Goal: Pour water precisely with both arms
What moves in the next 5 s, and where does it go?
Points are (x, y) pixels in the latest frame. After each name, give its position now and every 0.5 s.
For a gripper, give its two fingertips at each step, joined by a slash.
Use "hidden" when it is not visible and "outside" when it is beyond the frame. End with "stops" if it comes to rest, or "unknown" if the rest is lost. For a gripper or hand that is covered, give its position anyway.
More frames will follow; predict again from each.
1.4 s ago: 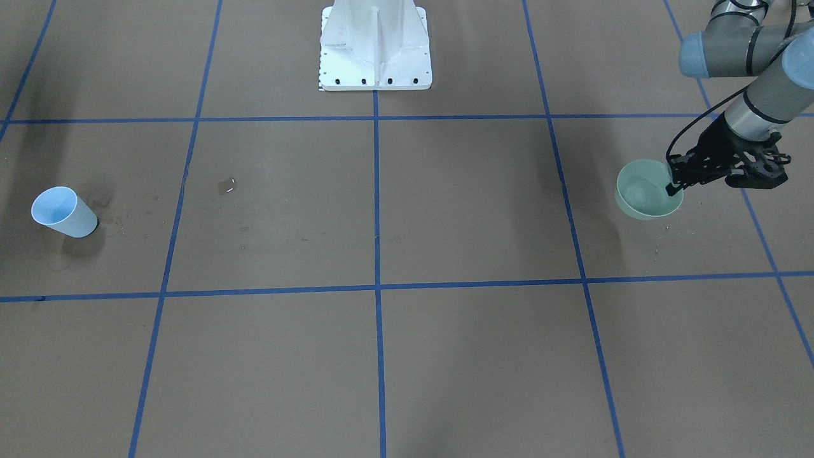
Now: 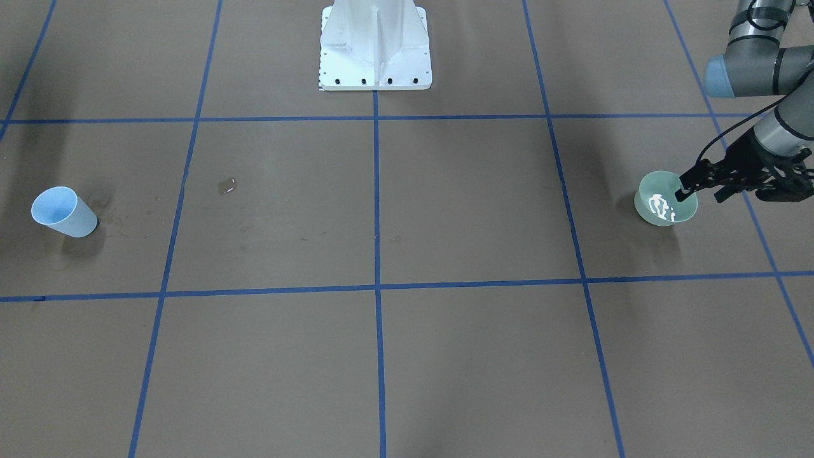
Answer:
robot's left gripper: (713, 200)/(677, 199) (748, 203)/(704, 200) outside/(806, 197) outside stops

